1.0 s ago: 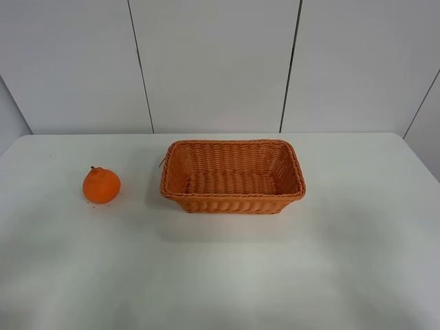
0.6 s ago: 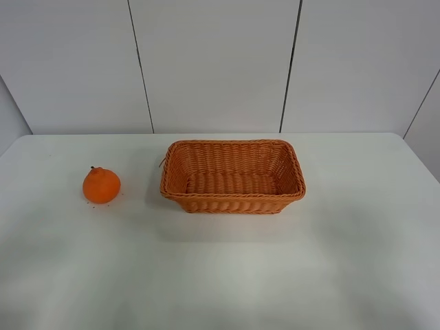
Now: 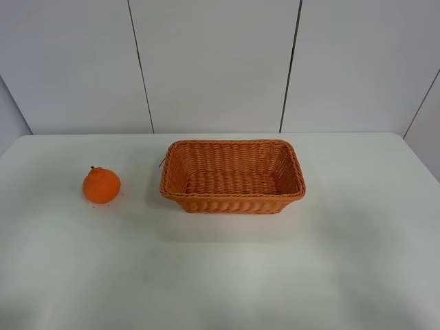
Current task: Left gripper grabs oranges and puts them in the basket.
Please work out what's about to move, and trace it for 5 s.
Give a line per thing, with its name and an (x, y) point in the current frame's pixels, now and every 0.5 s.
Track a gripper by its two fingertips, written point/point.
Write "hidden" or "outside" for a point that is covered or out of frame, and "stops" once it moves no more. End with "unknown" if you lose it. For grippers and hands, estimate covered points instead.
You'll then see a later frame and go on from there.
orange: (102, 186) (102, 186) (102, 186) (103, 187) (103, 188) (101, 187) (96, 156) (100, 111) (189, 129) (237, 172) (234, 180)
black robot gripper: outside (34, 142)/(76, 140) (50, 156)/(88, 154) (71, 175)/(105, 173) (83, 184)/(111, 183) (87, 179)/(102, 181) (84, 147)/(95, 150) (88, 102)/(100, 106) (178, 119)/(189, 125) (230, 162)/(238, 167) (215, 162)/(247, 174)

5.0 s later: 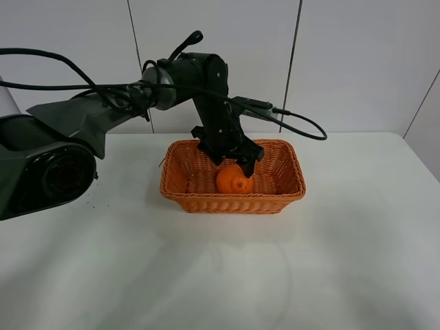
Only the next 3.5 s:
orange: (234, 181) (229, 173) stops
black robot gripper: (217, 164)/(248, 177) (186, 135)/(219, 145) (117, 113)/(150, 117) (67, 121)/(102, 120) (42, 107)/(82, 105) (2, 150)/(36, 147) outside outside

